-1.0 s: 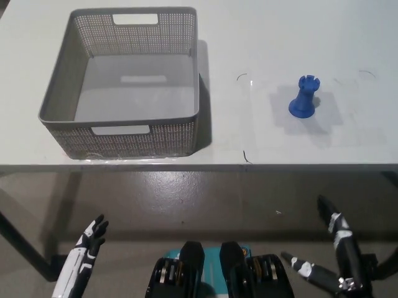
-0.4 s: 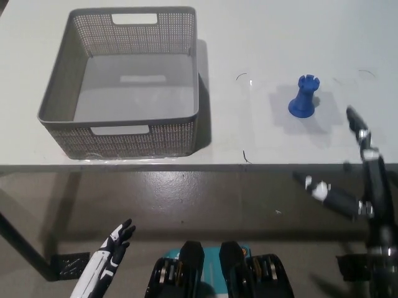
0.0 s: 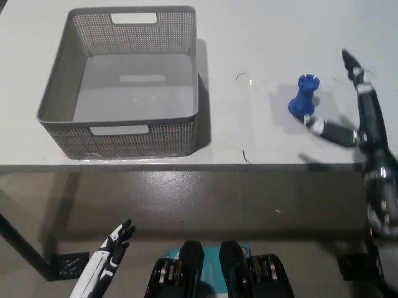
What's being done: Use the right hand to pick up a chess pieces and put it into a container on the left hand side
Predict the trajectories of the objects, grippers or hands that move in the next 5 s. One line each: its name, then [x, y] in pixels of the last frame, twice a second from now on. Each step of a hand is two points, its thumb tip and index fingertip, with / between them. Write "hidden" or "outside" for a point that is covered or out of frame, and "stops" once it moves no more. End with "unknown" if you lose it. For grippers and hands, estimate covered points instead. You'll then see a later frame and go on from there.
blue chess rook: [305, 97] [305, 97] [305, 97] [305, 97] [305, 97] [304, 94] [302, 85] [277, 59] [215, 8] [118, 109] [108, 122]
right robot hand: [295, 115]/[344, 50] [284, 76]/[323, 30] [282, 83]/[317, 50] [283, 97]/[318, 67] [285, 99]/[317, 70] [292, 96]/[313, 72] [293, 78]/[317, 68] [270, 53]/[294, 45] [211, 6]/[230, 0] [119, 34]/[118, 24] [109, 62]/[122, 28]

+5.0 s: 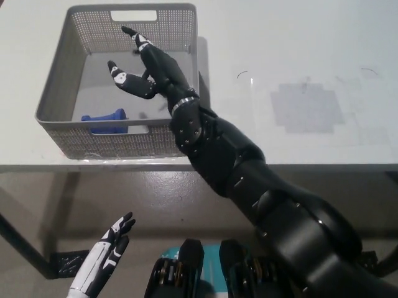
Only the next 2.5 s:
blue chess rook: [108, 122] [106, 127] [105, 131] stops
left robot hand: [127, 236]/[131, 213] [129, 237]/[133, 213] [130, 239]/[134, 214] [128, 242]/[131, 218] [118, 242]/[121, 219] [116, 239]/[119, 216]
right robot hand: [109, 62]/[122, 28] [138, 41]/[173, 8] [197, 61]/[237, 12] [272, 129]/[317, 64] [285, 218]/[321, 169] [282, 239]/[314, 194]

